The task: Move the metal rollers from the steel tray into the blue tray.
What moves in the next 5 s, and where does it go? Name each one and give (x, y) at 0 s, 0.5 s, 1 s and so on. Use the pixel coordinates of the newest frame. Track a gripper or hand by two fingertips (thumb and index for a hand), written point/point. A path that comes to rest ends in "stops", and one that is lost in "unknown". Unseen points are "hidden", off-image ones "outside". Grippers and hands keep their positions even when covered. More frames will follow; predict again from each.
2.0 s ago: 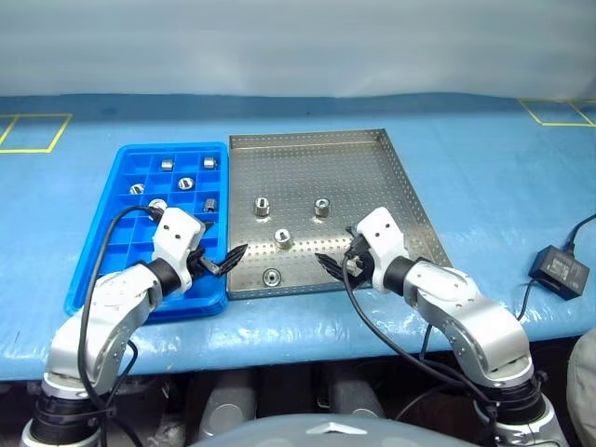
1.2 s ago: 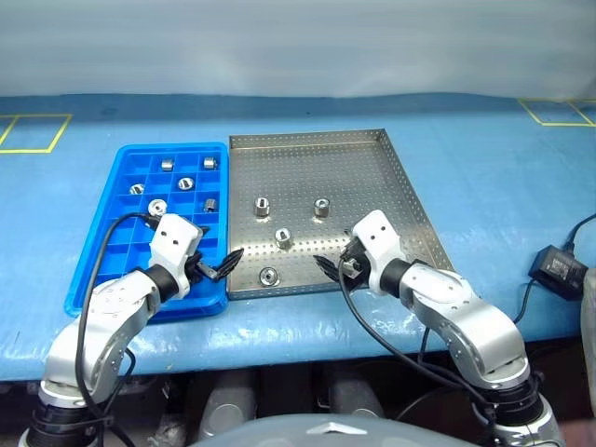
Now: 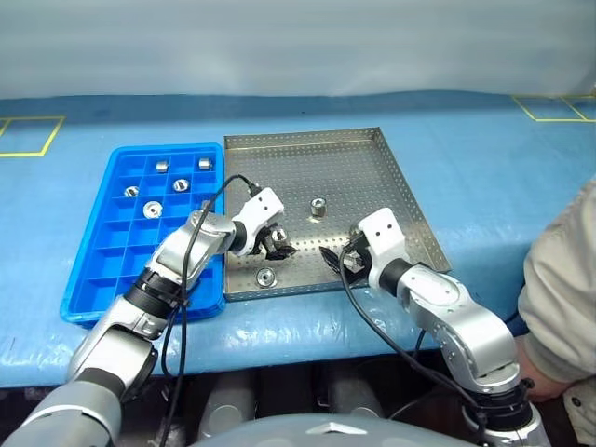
metal roller: (278, 236) (266, 211) (133, 192) hidden hidden (109, 240) (107, 241) (116, 233) hidden hidden (113, 237)
metal roller: hidden hidden (268, 207) (266, 207) (262, 207) (254, 204) (243, 188) hidden hidden hidden hidden
left gripper: (277, 224)/(297, 250) (263, 205)/(275, 219) (127, 191)/(145, 191) (128, 212)/(155, 210) (196, 167)/(240, 172) (249, 193)/(272, 200) (237, 185)/(256, 189) (164, 198)/(184, 196) (131, 236)/(162, 231) (186, 216)/(228, 222) (263, 222)/(293, 241)
right gripper: (319, 246)/(352, 226) (319, 246)/(351, 226) (257, 253)/(286, 222) (254, 263)/(282, 231) (266, 260)/(296, 232) (275, 255)/(307, 230) (274, 255)/(307, 229) (261, 263)/(291, 233) (255, 267)/(283, 234) (285, 260)/(315, 233) (309, 258)/(341, 234)
human hand: (524, 395)/(508, 374) (521, 396)/(504, 374) (521, 413)/(512, 391) (516, 408)/(508, 388) (511, 400)/(503, 380) (507, 393)/(498, 374) (507, 392)/(497, 373) (512, 400)/(503, 381) (515, 405)/(506, 386) (518, 405)/(508, 384) (520, 400)/(506, 379)

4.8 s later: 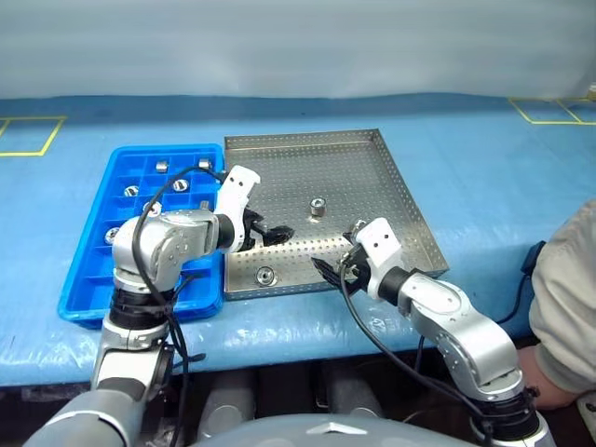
metal roller: (265, 276) (264, 276) (262, 277) (270, 276) (277, 276) (280, 276) (280, 276) (287, 275) (296, 274) (305, 274) (312, 274)
left gripper: (263, 214)/(294, 232) (263, 234)/(292, 254) (263, 253)/(289, 276) (264, 266)/(281, 281) (261, 265)/(274, 275) (266, 256)/(283, 271) (271, 256)/(291, 275) (274, 251)/(292, 266) (277, 244)/(292, 253) (279, 237)/(292, 240) (266, 232)/(289, 241)
right gripper: (311, 258)/(343, 234) (306, 258)/(339, 235) (302, 258)/(336, 237) (302, 254)/(336, 235) (302, 252)/(336, 233) (298, 250)/(332, 231) (299, 253)/(334, 234) (300, 251)/(335, 232) (300, 247)/(336, 228) (301, 243)/(336, 224) (305, 230)/(334, 215)
human hand: (521, 400)/(508, 380) (517, 398)/(505, 378) (513, 396)/(502, 376) (511, 395)/(500, 375) (510, 395)/(500, 374) (511, 397)/(501, 377) (509, 395)/(499, 375) (515, 388)/(504, 374) (522, 380)/(512, 373) (530, 372)/(520, 372) (533, 375)/(523, 373)

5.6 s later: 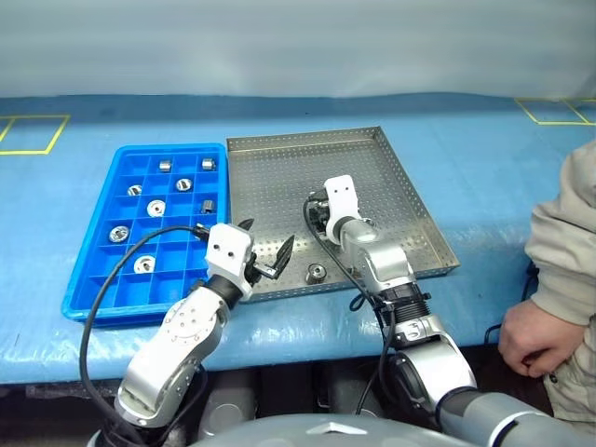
metal roller: (119, 234) (126, 230) (162, 212) (196, 197) hidden (99, 245) (96, 248) (93, 249) (94, 249) (98, 246) (99, 246)
metal roller: (144, 264) (150, 261) (181, 244) (210, 231) hidden hidden hidden hidden (123, 277) stops
metal roller: (316, 274) (320, 275) hidden hidden (354, 282) (303, 275) (300, 273) (292, 234) (284, 220) stops
metal roller: (321, 208) (284, 185) (237, 194) (241, 213) (226, 214) hidden hidden hidden (156, 243) stops
metal roller: (365, 228) (371, 230) (404, 243) (436, 261) hidden (353, 225) hidden (347, 223) stops
metal roller: (357, 272) hidden (394, 287) (413, 300) hidden hidden hidden hidden hidden hidden hidden
perforated steel tray: (329, 210) (335, 211) (367, 216) (399, 227) (382, 219) (314, 210) stops
left gripper: (253, 219)/(294, 235) (198, 208)/(244, 214) (142, 236)/(196, 233) (142, 231)/(196, 229) (198, 170)/(245, 196) (292, 246)/(298, 201) (280, 278)/(304, 245) (278, 284)/(305, 254) (285, 272)/(301, 233) (281, 215)/(307, 220) (278, 210)/(300, 221)
right gripper: (312, 213)/(331, 204) (277, 192)/(292, 180) (232, 202)/(246, 189) (230, 219)/(251, 201) (271, 193)/(304, 170) (318, 253)/(359, 233) (303, 263)/(341, 241) (302, 262)/(340, 242) (300, 264)/(336, 243) (291, 262)/(328, 239) (285, 263)/(322, 240)
human hand: (532, 373)/(521, 372) (524, 381)/(514, 376) (537, 408)/(523, 394) (563, 424)/(551, 407) (554, 430)/(540, 416) (432, 207)/(424, 195) (336, 253)/(322, 240) (299, 242)/(282, 226) (411, 256)/(397, 245) (500, 321)/(483, 310) (517, 339)/(499, 325)

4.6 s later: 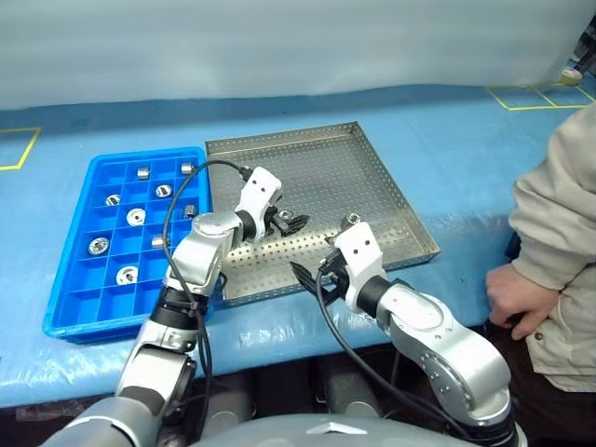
metal roller: (99, 246) (99, 246) (99, 246) hidden (143, 219) hidden (116, 233) (117, 232) (119, 231) (145, 217) (180, 202)
metal roller: (127, 276) (127, 276) (127, 276) hidden (165, 250) hidden (139, 264) (140, 263) (142, 262) (166, 248) (194, 234)
metal roller: (285, 219) (285, 220) (254, 212) (153, 194) hidden (116, 276) (102, 287) (98, 290) (101, 289) hidden (155, 250)
metal roller: (160, 242) (160, 242) (163, 240) (181, 232) (198, 224) (191, 227) (178, 232) (176, 233) (178, 233) (201, 223) hidden
metal roller: (350, 223) (350, 223) (353, 223) (370, 231) (379, 247) (374, 248) (362, 246) (349, 233) (332, 210) (233, 204) (223, 223)
metal roller: hidden hidden hidden hidden hidden (354, 293) (348, 290) (347, 290) (347, 291) hidden (387, 311)
perforated steel tray: (311, 209) (311, 209) (314, 209) (332, 213) (345, 222) (339, 222) (328, 221) (326, 221) (328, 222) (353, 226) (384, 236)
left gripper: (279, 202)/(309, 218) (278, 212)/(298, 222) (247, 208)/(265, 215) (136, 205)/(157, 207) (111, 249)/(135, 246) (146, 221)/(193, 217) (253, 237)/(293, 261) (264, 236)/(302, 262) (239, 225)/(281, 242) (166, 234)/(215, 239) (146, 250)/(199, 248)
right gripper: (290, 262)/(326, 238) (284, 263)/(320, 240) (272, 264)/(305, 237) (229, 272)/(255, 232) (222, 282)/(246, 240) (274, 248)/(306, 222) (317, 236)/(355, 227) (328, 229)/(355, 222) (322, 217)/(341, 204) (226, 212)/(242, 197) (217, 231)/(232, 215)
human hand: (515, 336)/(497, 324) (517, 340)/(499, 325) (503, 323)/(490, 306) (445, 265)/(448, 242) (472, 301)/(472, 280) (514, 330)/(506, 316) (540, 344)/(526, 328) (543, 350)/(528, 332) (541, 356)/(529, 334) (560, 389)/(549, 365) outside

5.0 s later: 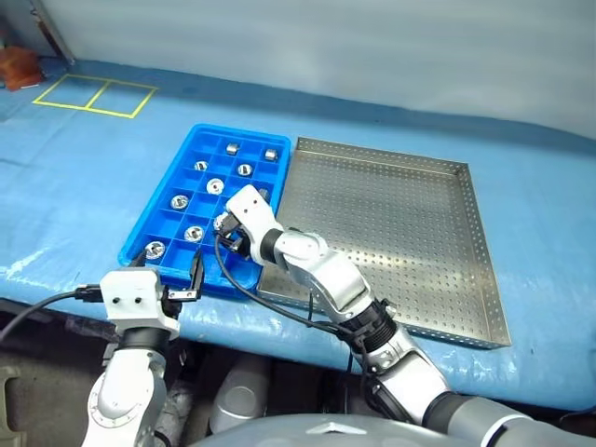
metal roller: (180, 202) (186, 200) (157, 212) (124, 228) (118, 231) (120, 230) (123, 229) (164, 210) (216, 192) (225, 189) (198, 197)
metal roller: (194, 234) (199, 231) (175, 244) (146, 259) (141, 263) (142, 262) (144, 261) (180, 243) hidden (235, 222) (207, 228)
metal roller: (155, 250) (161, 246) (133, 264) (104, 285) (99, 290) (100, 289) (103, 287) (141, 261) (188, 234) (197, 230) (170, 242)
metal roller: hidden (237, 213) (210, 220) (182, 231) (177, 233) (178, 232) (181, 231) hidden (264, 209) hidden hidden
metal roller: (223, 223) (250, 233) hidden (200, 255) (202, 256) hidden hidden hidden hidden hidden (264, 238)
metal roller: (387, 311) hidden (368, 299) (352, 293) (348, 291) (343, 274) (333, 244) (257, 233) (220, 237) hidden (222, 258)
perforated steel tray: (384, 236) (391, 239) (364, 229) (334, 223) (329, 222) (330, 222) (333, 223) (371, 235) (421, 256) (429, 262) (399, 245)
left gripper: (146, 250)/(199, 248) (159, 240)/(211, 243) (222, 238)/(263, 256) (254, 240)/(292, 264) (259, 247)/(296, 269) (252, 244)/(291, 264) (243, 237)/(284, 253) (168, 253)/(219, 256) (128, 258)/(184, 253) (151, 241)/(204, 244) (181, 228)/(230, 236)
right gripper: (217, 231)/(232, 215) (241, 237)/(260, 221) (298, 227)/(329, 210) (320, 260)/(351, 246) (325, 280)/(353, 274) (324, 268)/(347, 263) (320, 242)/(338, 235) (244, 233)/(259, 222) (209, 239)/(222, 225) (231, 243)/(254, 222) (258, 242)/(290, 221)
human hand: outside outside outside outside outside outside outside outside outside (297, 195)/(295, 188) (208, 231)/(199, 221)

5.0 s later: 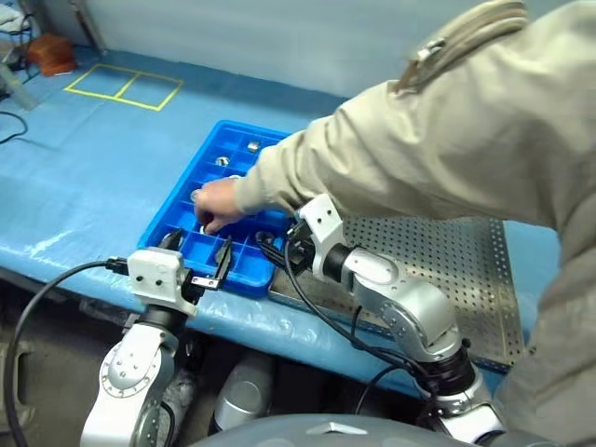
metal roller: (198, 197) (149, 216) (138, 221) (137, 222) (135, 223) (135, 223) (169, 209) (203, 196) (239, 186) (241, 186) (203, 195)
metal roller: (207, 228) (194, 203) (283, 207) (304, 207) (300, 209) (300, 205) (268, 210) (236, 214) (234, 209) (249, 216) (219, 221)
metal roller: (170, 242) (127, 269) (117, 275) (116, 277) (114, 277) (114, 277) (145, 259) (176, 240) (210, 225) (210, 224) hidden
metal roller: hidden (197, 224) (194, 226) (193, 226) (191, 227) (191, 227) hidden hidden (283, 207) hidden (250, 211)
metal roller: (264, 238) (226, 247) (216, 249) (215, 250) (213, 250) (213, 250) hidden hidden hidden hidden (266, 237)
metal roller: (222, 258) hidden hidden hidden hidden hidden hidden (235, 251) (253, 247) (255, 246) (225, 254)
perforated steel tray: (399, 245) (355, 229) (345, 226) (344, 226) (342, 226) (342, 226) (375, 239) (408, 253) (443, 271) (446, 273) (408, 250)
left gripper: (181, 228)/(230, 236) (195, 227)/(241, 238) (201, 227)/(246, 239) (207, 229)/(252, 241) (213, 228)/(258, 240) (205, 236)/(250, 244) (174, 245)/(223, 248) (144, 255)/(196, 252) (128, 261)/(183, 253) (139, 250)/(193, 246) (174, 213)/(223, 223)
right gripper: (258, 242)/(290, 221) (264, 244)/(299, 222) (267, 243)/(300, 220) (281, 225)/(314, 208) (285, 216)/(312, 201) (292, 210)/(309, 200) (261, 216)/(277, 204) (231, 222)/(246, 208) (228, 216)/(243, 202) (224, 212)/(253, 193) (267, 216)/(298, 198)
human hand: (208, 231)/(199, 221) (189, 198)/(185, 187) (299, 189)/(295, 180) (551, 441)/(541, 427) outside outside outside outside outside outside outside

